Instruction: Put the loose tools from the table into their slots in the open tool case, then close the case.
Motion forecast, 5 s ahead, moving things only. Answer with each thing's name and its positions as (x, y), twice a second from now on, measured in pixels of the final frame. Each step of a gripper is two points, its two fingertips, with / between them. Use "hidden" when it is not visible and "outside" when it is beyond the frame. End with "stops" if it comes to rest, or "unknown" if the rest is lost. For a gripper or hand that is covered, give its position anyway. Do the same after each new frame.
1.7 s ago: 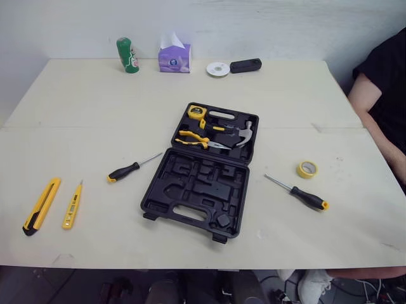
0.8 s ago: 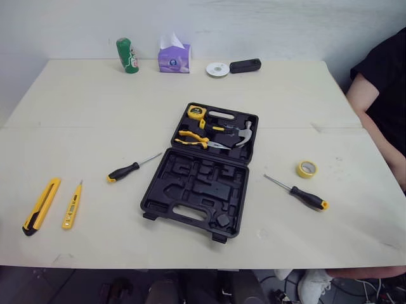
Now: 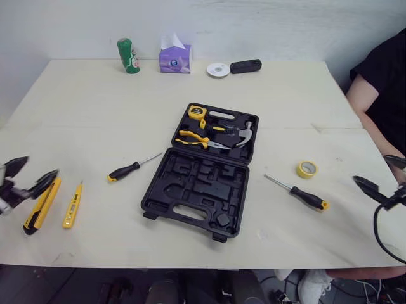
black tool case: (202, 172) (205, 171) (208, 170) (208, 170) (209, 172) (213, 178) (208, 187) (197, 196) stops
left gripper: (29, 156)/(59, 170) (96, 147)/(111, 155) (162, 138)/(163, 141) (173, 145)/(172, 148) (177, 147)/(176, 150) (175, 154)/(174, 158) (168, 164)/(166, 167) (157, 173)/(156, 176) outside outside outside
right gripper: (383, 156)/(353, 177) (327, 161)/(311, 174) (271, 167)/(270, 170) (259, 168)/(258, 171) (256, 167)/(255, 170) (257, 167)/(256, 170) (251, 171)/(251, 174) (242, 177)/(241, 181) (294, 171)/(286, 182) (346, 164)/(330, 184) (388, 158)/(366, 185)

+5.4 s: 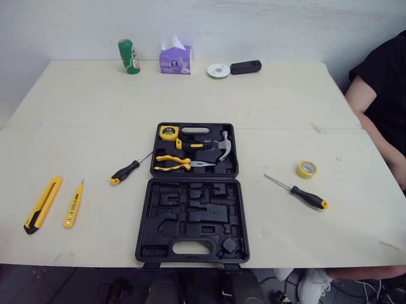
black tool case: (193, 198) (193, 198) (193, 198) (197, 196) (197, 196) (197, 196) (198, 196) (199, 196) stops
black and yellow flathead screwdriver: (130, 169) (130, 169) (130, 169) (134, 167) (135, 166) (132, 163) (144, 155) (168, 147) (190, 176) (189, 183) (188, 184)
black and yellow Phillips screwdriver: (300, 194) (300, 194) (300, 194) (305, 196) (305, 196) (305, 196) (306, 197) (307, 197) stops
yellow voltage tester pen: (74, 205) (74, 205) (74, 205) (78, 201) (78, 201) (78, 201) (79, 200) (80, 200) (81, 199) (84, 198) hidden
left gripper: outside outside (53, 156)/(75, 175) (101, 158)/(117, 175) (123, 158)/(137, 173) (126, 161)/(135, 171) (139, 155)/(142, 165) (161, 143)/(159, 159) (187, 172)/(185, 185) (185, 180)/(180, 188) (186, 179)/(181, 189)
right gripper: outside outside (339, 129)/(314, 158) (296, 127)/(280, 163) (271, 129)/(259, 169) (266, 130)/(254, 171) (266, 135)/(256, 175) (270, 144)/(262, 182) (272, 165)/(268, 202) (270, 164)/(265, 200) (269, 160)/(263, 197)

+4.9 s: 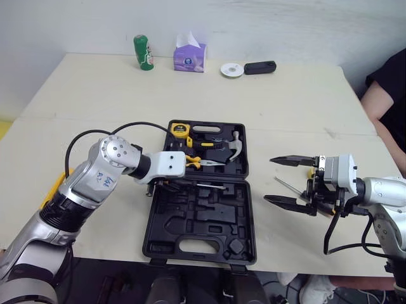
yellow voltage tester pen: hidden hidden hidden hidden hidden (84, 197) hidden hidden (94, 202) (92, 203) (85, 202)
left gripper: (185, 181)/(180, 190) (189, 172)/(186, 184) (194, 163)/(192, 178) (199, 153)/(199, 172) (193, 169)/(193, 172) (194, 181)/(193, 184) (194, 182)/(194, 185) (195, 185)/(195, 187) (195, 189)/(195, 191) (194, 186)/(194, 188) (151, 179)/(159, 183)
right gripper: (269, 160)/(263, 197) (267, 161)/(261, 198) (265, 162)/(259, 198) (263, 163)/(257, 199) (263, 163)/(257, 199) (263, 163)/(257, 199) (263, 163)/(257, 199) (263, 161)/(256, 197) (263, 161)/(255, 196) (266, 159)/(257, 194) (301, 159)/(285, 189)

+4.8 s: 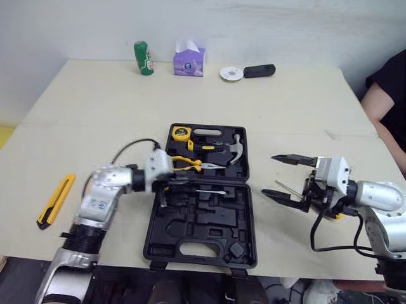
black and yellow Phillips screwdriver: (311, 202) (310, 201) (309, 199) (305, 198) (304, 198) (305, 198) (306, 198) (306, 198) (304, 198) (279, 199) (249, 199)
yellow voltage tester pen: (86, 202) (84, 202) (82, 203) (79, 205) (79, 206) (80, 205) (81, 205) hidden (81, 205) stops
left gripper: (193, 180)/(193, 183) (88, 178)/(108, 184) (4, 176)/(39, 184) outside outside outside (180, 173)/(183, 212) (191, 188)/(190, 232) (191, 189)/(189, 235) (177, 191)/(177, 233) (159, 192)/(163, 231)
right gripper: (271, 157)/(261, 191) (345, 162)/(320, 187) (405, 166)/(366, 184) outside outside outside (338, 200)/(325, 224) (318, 196)/(307, 219) (309, 198)/(304, 210) (283, 197)/(279, 207) (251, 196)/(248, 206)

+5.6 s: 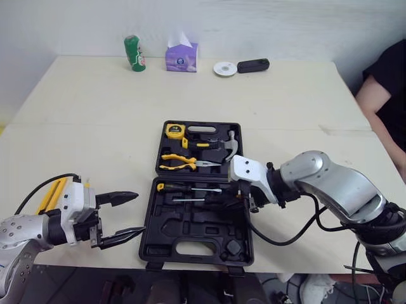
left gripper: (139, 194)/(146, 228) (137, 197)/(145, 230) (136, 198)/(145, 231) (138, 197)/(146, 230) (141, 195)/(149, 227) (146, 193)/(154, 224) (147, 191)/(156, 223) (147, 195)/(155, 227) (145, 192)/(154, 224) (117, 185)/(131, 213) (75, 177)/(97, 201)
right gripper: (213, 195)/(211, 205) (211, 194)/(209, 203) (211, 194)/(209, 203) (216, 186)/(218, 210) (215, 186)/(218, 209) (208, 194)/(208, 201) (204, 197)/(204, 200) (203, 196)/(202, 199) (201, 198)/(201, 201) (232, 179)/(228, 193) (330, 165)/(317, 188)

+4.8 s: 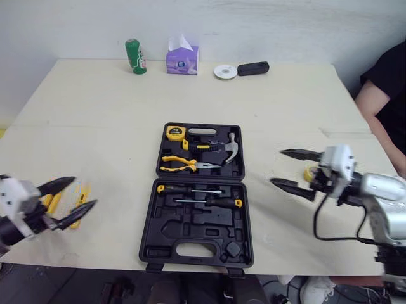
yellow voltage tester pen: (81, 206) (79, 205) (76, 206) (79, 205) (79, 205) (82, 204) (81, 205) (84, 204) (90, 198) (131, 200) (183, 205)
left gripper: (75, 177)/(97, 201) outside outside outside (24, 202)/(57, 209) (53, 206)/(87, 207) (71, 206)/(100, 206) (81, 205)/(97, 205) (87, 202)/(96, 203) (126, 202)/(133, 207) (174, 204)/(179, 212)
right gripper: (280, 151)/(270, 180) (405, 186)/(388, 201) outside (353, 163)/(325, 179) (293, 144)/(276, 174) (244, 152)/(239, 191) (233, 160)/(230, 202) (232, 161)/(230, 203) (234, 161)/(232, 202) (244, 167)/(242, 207) (256, 175)/(252, 213)

